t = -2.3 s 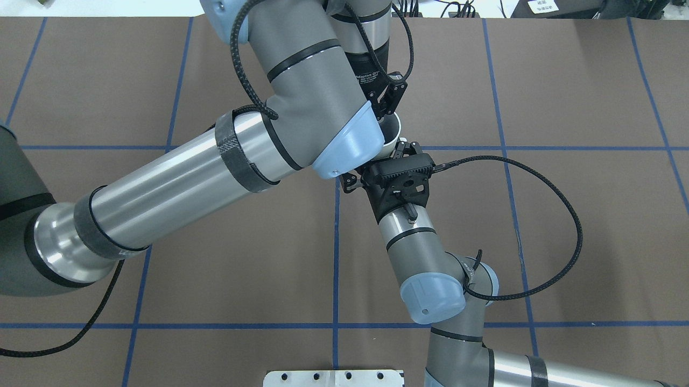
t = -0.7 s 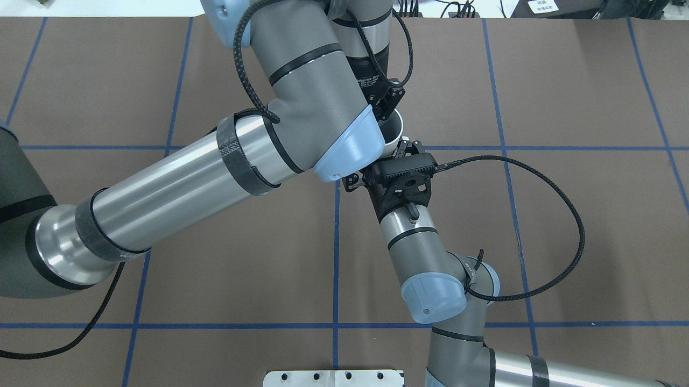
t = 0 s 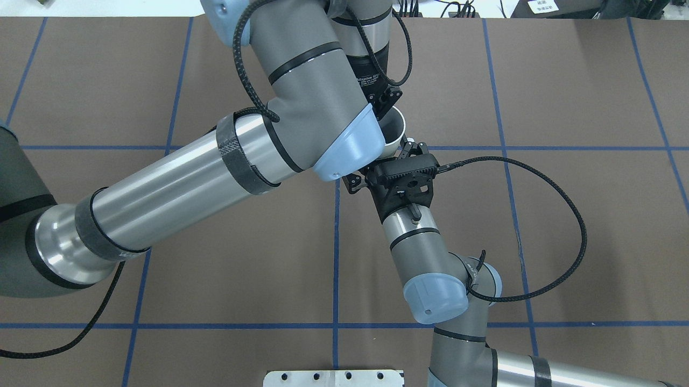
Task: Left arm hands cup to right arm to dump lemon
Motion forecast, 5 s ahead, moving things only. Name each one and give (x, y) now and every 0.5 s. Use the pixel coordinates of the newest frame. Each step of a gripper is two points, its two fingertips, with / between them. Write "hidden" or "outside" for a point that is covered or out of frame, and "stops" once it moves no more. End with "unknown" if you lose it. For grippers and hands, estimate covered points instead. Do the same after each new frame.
white mug: (380, 133) (380, 132) (374, 116) (363, 90) (320, 67) (238, 58) (152, 80) (98, 118) (69, 148) (53, 170) (56, 182)
robot's left gripper: (357, 140)/(359, 139) (357, 138)/(359, 137) (352, 124)/(354, 123) (340, 92)/(342, 92) (297, 67)/(299, 66) (215, 54)/(217, 54) (121, 76)/(123, 76) (66, 121)/(68, 121) (39, 150)/(41, 150) (22, 170)/(24, 170) (16, 181)/(18, 181)
robot's right gripper: (350, 140)/(396, 131) (348, 142)/(394, 134) (345, 146)/(392, 138) (347, 148)/(393, 139) (354, 136)/(400, 126) (382, 107)/(425, 95) (424, 81)/(463, 70) (477, 84)/(515, 76) (559, 86)/(601, 80) (627, 120)/(672, 116) (658, 149)/outside

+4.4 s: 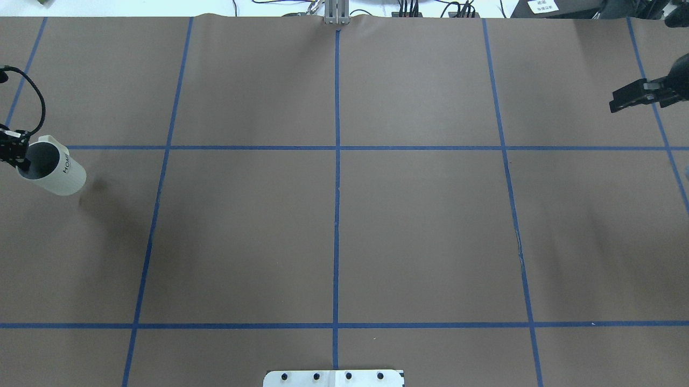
white mug: (53, 167) (55, 179) (58, 190) (59, 196) (60, 202) stops
robot's left gripper: (25, 167)/(27, 167) (15, 179)/(17, 179) (31, 191)/(33, 191) (35, 200)/(37, 200) (33, 203)/(35, 203) (22, 199)/(48, 198) outside/(33, 178) outside outside outside outside
robot's right gripper: (613, 110)/(659, 104) (655, 146)/outside (660, 151)/outside (658, 152)/outside (657, 152)/outside (657, 150)/outside (668, 147)/outside outside outside outside outside

